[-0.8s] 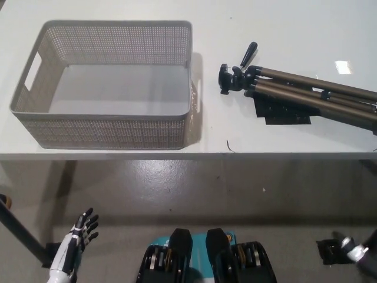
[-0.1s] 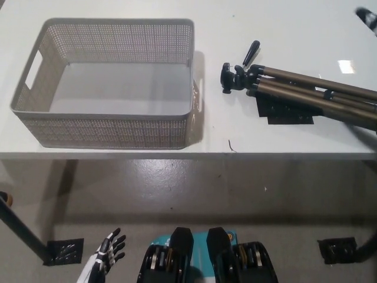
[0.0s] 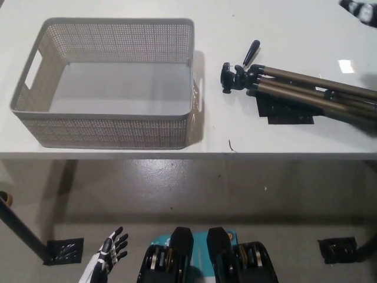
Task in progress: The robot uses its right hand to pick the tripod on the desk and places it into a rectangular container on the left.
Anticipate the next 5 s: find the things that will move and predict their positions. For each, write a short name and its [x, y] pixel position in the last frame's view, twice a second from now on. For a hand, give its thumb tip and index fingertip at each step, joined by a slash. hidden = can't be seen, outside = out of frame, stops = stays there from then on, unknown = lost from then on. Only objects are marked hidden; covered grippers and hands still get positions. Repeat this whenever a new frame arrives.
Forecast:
bronze and black folded tripod: [325, 96] [325, 96] [324, 96] [328, 100] [331, 93] [317, 45] hidden [180, 33] [184, 52] [172, 70] [151, 73]
left robot hand: [109, 239]/[121, 228] [108, 239]/[121, 226] [105, 239]/[118, 224] [105, 240]/[118, 225] [105, 242]/[118, 227] [105, 242]/[118, 228] [107, 242]/[120, 228] [108, 246]/[121, 232] [110, 253]/[123, 239] [116, 259]/[129, 244] [121, 262]/[134, 248]
right robot hand: [341, 2]/[374, 0] [296, 56]/[303, 0] [292, 104]/[288, 57] [300, 121]/[291, 80] [299, 113]/[295, 82] [279, 63]/[280, 32] outside [137, 64]/[120, 28] [141, 82]/[126, 48] [150, 95]/[130, 45] [121, 68]/[111, 14]

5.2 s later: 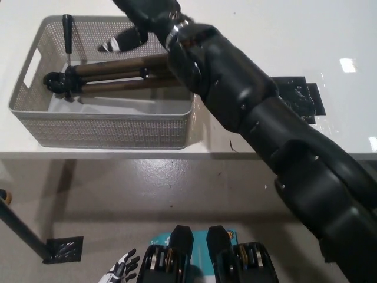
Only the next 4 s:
left robot hand: [123, 263]/[135, 250] [123, 263]/[136, 250] [123, 257]/[135, 244] [116, 225]/[130, 211] [105, 193]/[120, 178] [103, 184]/[118, 169] [103, 184]/[118, 169] [103, 184]/[118, 169] [100, 189]/[114, 173]
right robot hand: [100, 49]/[97, 0] [152, 14]/[165, 0] [255, 89]/[285, 42] [290, 213]/[330, 168] [290, 213]/[323, 183] [291, 206]/[320, 175] [289, 206]/[317, 174] [281, 212]/[308, 176] [273, 225]/[307, 182]

